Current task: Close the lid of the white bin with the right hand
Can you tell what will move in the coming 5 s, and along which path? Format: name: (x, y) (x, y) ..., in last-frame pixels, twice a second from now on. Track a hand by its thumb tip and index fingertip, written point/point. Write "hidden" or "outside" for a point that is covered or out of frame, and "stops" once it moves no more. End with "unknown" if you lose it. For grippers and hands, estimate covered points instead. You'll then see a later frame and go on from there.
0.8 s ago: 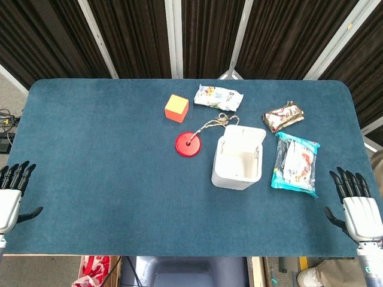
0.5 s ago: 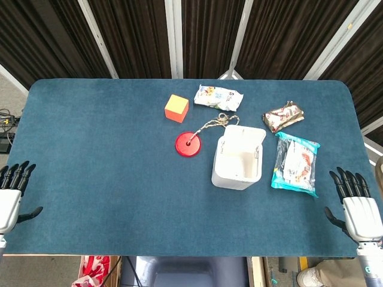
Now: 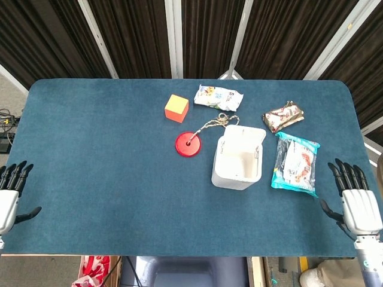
right robot hand: (322, 201)/(329, 163) (314, 164)/(324, 127) (292, 151)/(293, 118) (273, 147)/(268, 119) (263, 160)/(255, 136) (259, 177)/(250, 154) (255, 188)/(245, 166) (251, 193)/(240, 170) (251, 193)/(240, 169) (261, 186)/(253, 157) (287, 193)/(287, 150)

